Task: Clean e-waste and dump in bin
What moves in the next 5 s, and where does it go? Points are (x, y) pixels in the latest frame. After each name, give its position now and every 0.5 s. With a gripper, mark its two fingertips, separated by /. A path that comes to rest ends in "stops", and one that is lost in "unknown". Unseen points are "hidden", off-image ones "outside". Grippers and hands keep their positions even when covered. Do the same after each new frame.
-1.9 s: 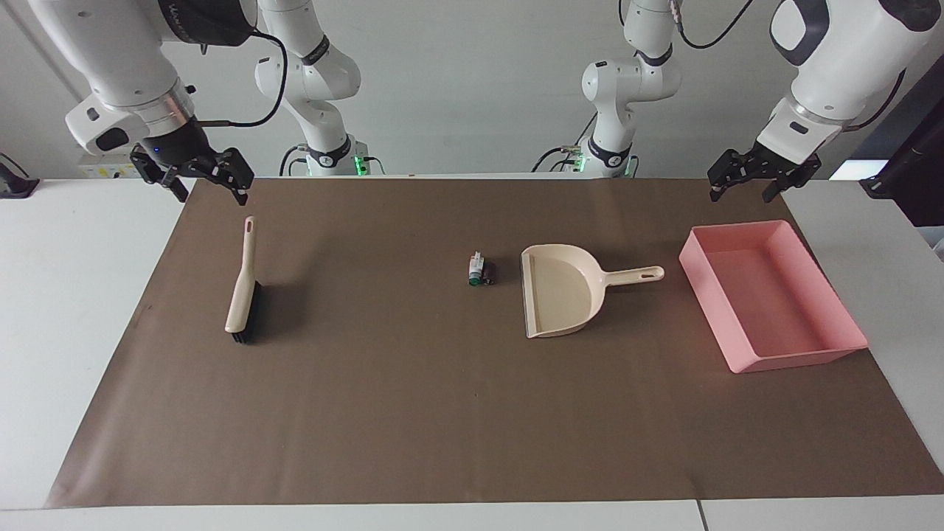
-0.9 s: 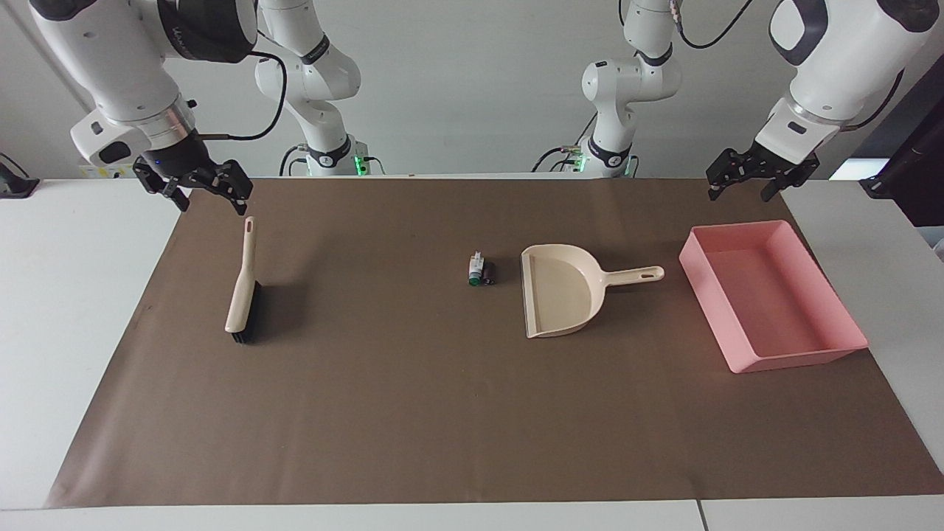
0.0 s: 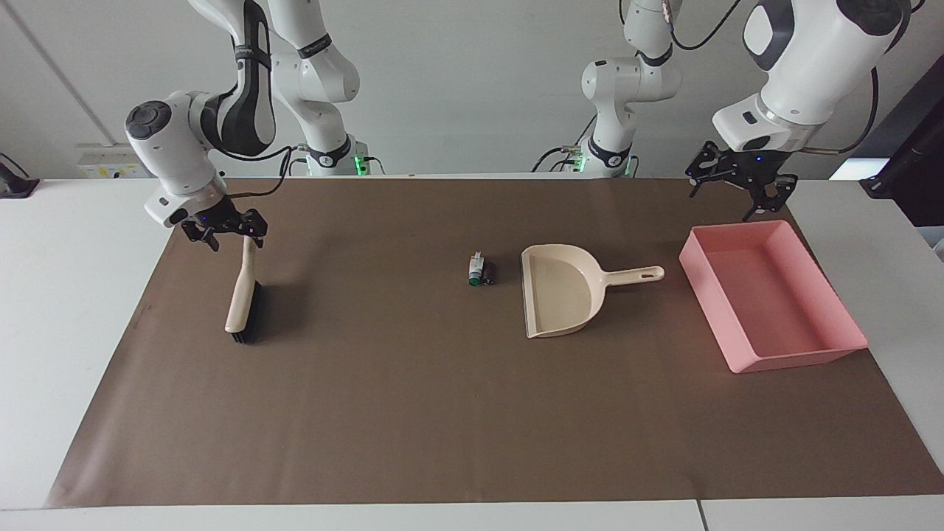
beige hand brush: (243, 288) (243, 288) (243, 288) (243, 288) (242, 288) (255, 282) (305, 269) (375, 251) (430, 244) (456, 243) (492, 245)
green and white push-button switch: (476, 268) (476, 268) (476, 268) (476, 268) (476, 268) (476, 268) (476, 268) (476, 268) (476, 268) (482, 269) (506, 272)
black capacitor: (488, 273) (488, 273) (488, 273) (488, 273) (488, 273) (488, 273) (488, 273) (488, 273) (488, 273) (493, 273) (521, 277)
robot's left gripper: (696, 194)/(746, 216) (670, 227)/(702, 260) (637, 251)/(653, 284) (622, 257)/(635, 289) (613, 259)/(626, 290) (614, 268)/(621, 287) (613, 271)/(618, 283) (623, 269)/(627, 280) (632, 268)/(635, 280) (606, 266)/(608, 278) (601, 267)/(603, 278)
robot's right gripper: (218, 249)/(259, 246) (226, 252)/(265, 248) (233, 253)/(268, 250) (237, 256)/(263, 254) (246, 255)/(256, 254) (248, 246)/(258, 244) (310, 224)/(321, 225) (381, 208)/(391, 210) (431, 209)/(441, 210) (452, 207)/(462, 208) (492, 211)/(501, 210)

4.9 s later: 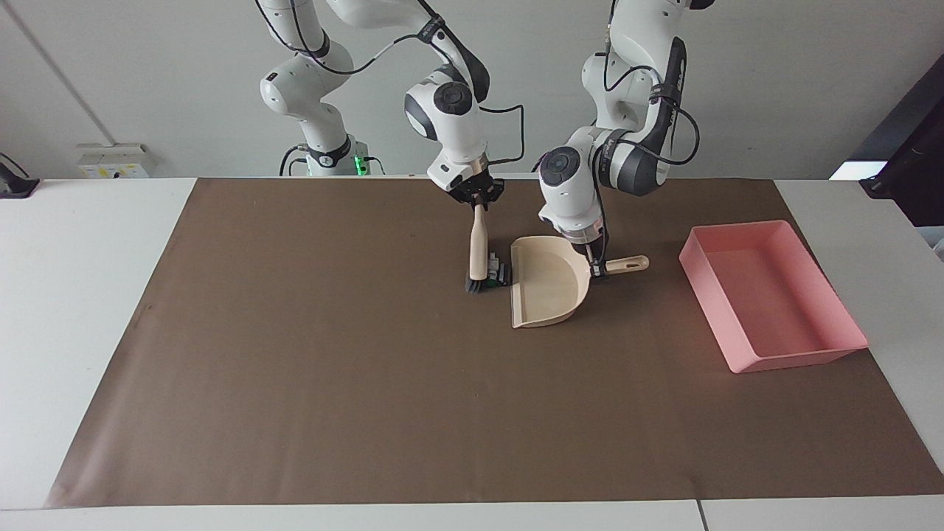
beige hand brush: (479, 243) (527, 249) (527, 239) (476, 225) (355, 233) (257, 268) (229, 294) (230, 298) (236, 296) stops
beige dustpan: (556, 279) (556, 279) (556, 279) (557, 280) (598, 269) (694, 253) (771, 241) (807, 246) (811, 260) (817, 259) (804, 252)
green and white push-button switch: (493, 270) (543, 277) (550, 277) (550, 279) (592, 267) (689, 252) (768, 239) (807, 240) (770, 264) (736, 282) (728, 286)
black capacitor: (504, 274) (569, 284) (565, 285) (569, 289) (616, 283) (712, 266) (791, 251) (832, 247) (790, 263) (754, 260) hidden
robot's left gripper: (601, 267)/(603, 279) (601, 267)/(604, 278) (601, 267)/(603, 279) (603, 273)/(605, 284) (650, 265)/(653, 277) (751, 244)/(757, 257) (829, 224)/(838, 237) (874, 211)/(886, 223) (872, 222)/(883, 234) (878, 214)/(889, 227) (887, 197)/(899, 209)
robot's right gripper: (477, 209)/(486, 209) (529, 215)/(539, 213) (530, 202)/(540, 201) (476, 187)/(487, 187) (356, 187)/(368, 187) (257, 225)/(269, 225) (233, 257)/(245, 257) (235, 262)/(245, 262) (238, 262)/(250, 262) (224, 255)/(264, 252) (242, 244)/(288, 244)

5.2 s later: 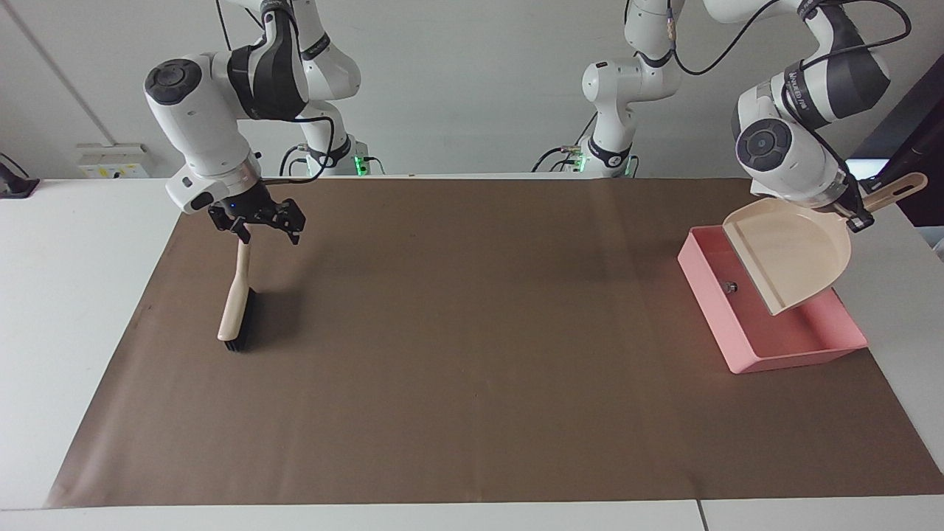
beige dustpan: (797, 249) (709, 259) (624, 266) (567, 271) (554, 273) stops
robot's left gripper: (861, 203)/(871, 216) (769, 233)/(775, 247) (671, 249)/(674, 262) (604, 256)/(607, 267) (598, 259)/(601, 270) (597, 261)/(600, 272) (606, 252)/(617, 273) (649, 239)/(689, 256) (735, 220)/(786, 227) (749, 209)/(798, 208) (746, 202)/(795, 201)
robot's right gripper: (248, 241)/(294, 241) (222, 208)/(271, 212) (200, 191)/(253, 196) stops

